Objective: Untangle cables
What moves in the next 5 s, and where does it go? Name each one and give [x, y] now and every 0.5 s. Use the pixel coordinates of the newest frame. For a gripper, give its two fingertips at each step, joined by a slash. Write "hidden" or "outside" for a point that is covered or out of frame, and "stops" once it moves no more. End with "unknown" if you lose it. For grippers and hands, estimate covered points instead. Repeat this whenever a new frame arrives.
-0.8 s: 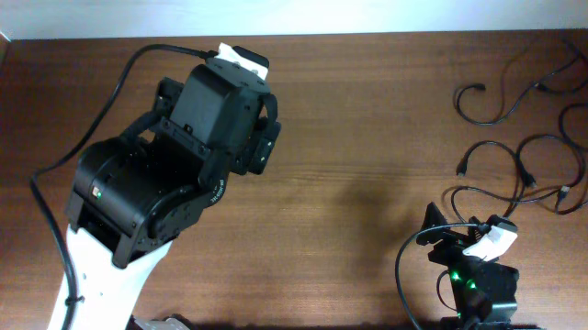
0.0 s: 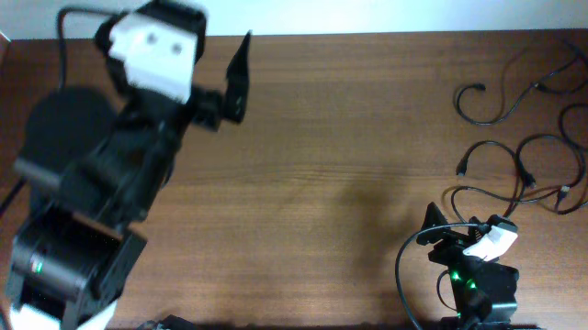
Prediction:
robot's left gripper: [162, 8]/[246, 39] [137, 114]/[212, 140] [164, 185]/[227, 204] [170, 189]/[222, 201] [162, 199]/[213, 204] [150, 204]/[200, 199] stops
robot's right gripper: [432, 206]/[470, 219] [432, 206]/[470, 219] [432, 206]/[470, 219] [432, 206]/[470, 219] [432, 206]/[470, 219] [432, 206]/[470, 219] [432, 206]/[470, 219] [434, 201]/[473, 213] [440, 189]/[490, 193] [426, 198]/[476, 198] [424, 199]/[473, 197]

